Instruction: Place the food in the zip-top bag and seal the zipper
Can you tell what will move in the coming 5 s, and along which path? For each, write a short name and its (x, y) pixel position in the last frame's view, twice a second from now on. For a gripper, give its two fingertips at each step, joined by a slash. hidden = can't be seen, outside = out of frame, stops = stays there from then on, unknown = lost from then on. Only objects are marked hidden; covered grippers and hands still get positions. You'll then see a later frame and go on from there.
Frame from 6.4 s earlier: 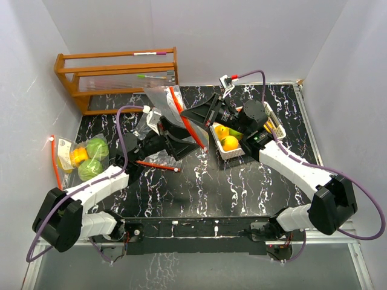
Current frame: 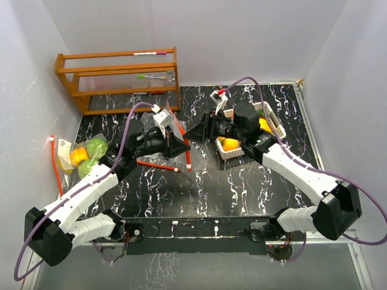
clear zip-top bag with red zipper: (181, 143) (182, 142) (183, 142) (184, 142) (185, 142) (186, 142) (187, 142) (188, 142) stops
robot's right gripper: (184, 135)/(189, 132) (182, 133)/(184, 132) (186, 132)/(187, 132) (192, 133)/(194, 132) (184, 132)/(189, 130) (180, 130)/(185, 127) (180, 130)/(183, 128) (181, 129)/(182, 129) (190, 128)/(190, 128) (194, 132)/(195, 132) (194, 133)/(195, 133)

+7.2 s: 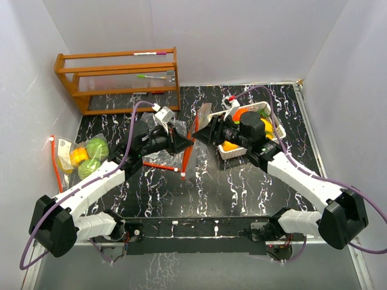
clear zip-top bag with red zipper: (195, 141) (191, 144) (193, 146) (195, 147) (193, 141) (181, 136) (180, 136) (178, 135) (176, 135) (174, 135) (172, 135)
robot's left gripper: (193, 142)/(194, 142) (194, 141)/(194, 142) (193, 141)/(193, 142) (186, 138)/(187, 138) (170, 126)/(171, 126) (157, 123)/(158, 123) (154, 114)/(155, 115) (165, 134)/(165, 135) (174, 134)/(175, 134) (177, 134)/(178, 135) (177, 135)/(178, 135)
robot's right gripper: (193, 134)/(200, 132) (191, 127)/(195, 126) (191, 129)/(193, 129) (211, 139)/(212, 138) (218, 134)/(219, 134) (202, 129)/(206, 129) (182, 138)/(184, 138) (189, 145)/(196, 144) (185, 141)/(197, 140) (179, 142)/(190, 142) (179, 132)/(190, 133)

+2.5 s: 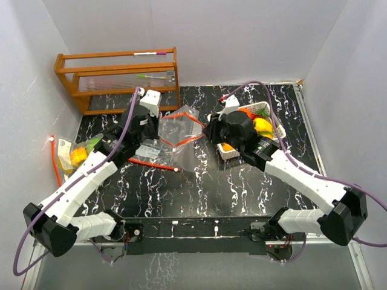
clear zip-top bag with red zipper: (181, 136) (180, 136) (178, 135) (176, 135) (174, 135) (172, 135) (170, 134) (168, 134) (167, 134) (165, 133) (163, 133)
robot's left gripper: (157, 123)/(158, 123) (154, 115)/(155, 115) (164, 134)/(165, 134) (174, 134)/(175, 134) (177, 134)/(178, 135) (177, 135)/(178, 135) (177, 134)/(178, 135) (176, 132)/(177, 132) (178, 131)/(178, 132) (157, 127)/(158, 127) (149, 111)/(150, 112)
robot's right gripper: (203, 130)/(207, 129) (182, 138)/(184, 138) (189, 145)/(195, 144) (185, 141)/(197, 140) (179, 142)/(190, 142) (179, 132)/(190, 134) (180, 131)/(190, 133) (185, 139)/(195, 141) (179, 135)/(186, 137) (196, 144)/(197, 144) (188, 134)/(189, 134)

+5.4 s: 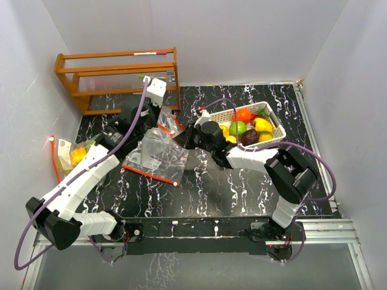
clear zip-top bag with red zipper: (161, 133) (166, 138) (170, 142) (174, 147) stops
dark red fruit: (250, 137) (250, 137) (250, 137) (250, 137) (249, 138) (249, 138) (249, 139) (234, 139) (216, 139) (196, 139) (184, 149)
robot's left gripper: (153, 107)/(155, 108) (168, 140)/(169, 140) (171, 139)/(172, 139) stops
robot's right gripper: (174, 138)/(175, 138) (190, 155)/(195, 155) (188, 146)/(200, 145) (216, 130)/(234, 132) (245, 128)/(263, 133) (241, 135)/(261, 139) (242, 136)/(260, 139) (247, 133)/(258, 135) (237, 118)/(249, 119) (195, 132)/(203, 131) (181, 143)/(190, 142)

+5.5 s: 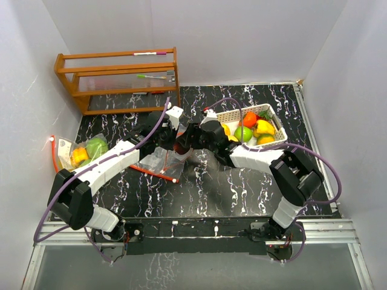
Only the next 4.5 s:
dark red fruit: (181, 145) (177, 148) (177, 148) (175, 139) (173, 144) stops
orange-green mango: (265, 140) (265, 140) (265, 140) (265, 140) (265, 140) hidden (265, 140) (265, 140) (259, 142) (258, 142)
robot's left gripper: (174, 141)/(175, 141) (174, 141)/(175, 141) (173, 140)/(174, 141) (175, 131)/(176, 132) (170, 130)/(171, 130) (170, 131)/(171, 131) stops
robot's right gripper: (179, 139)/(189, 139) (176, 134)/(193, 133) (187, 140)/(204, 140) (186, 152)/(198, 152) (187, 138)/(197, 137) (215, 132)/(236, 133) (237, 116)/(257, 119) (241, 118)/(260, 120) (240, 119)/(257, 120) (244, 113)/(254, 114)

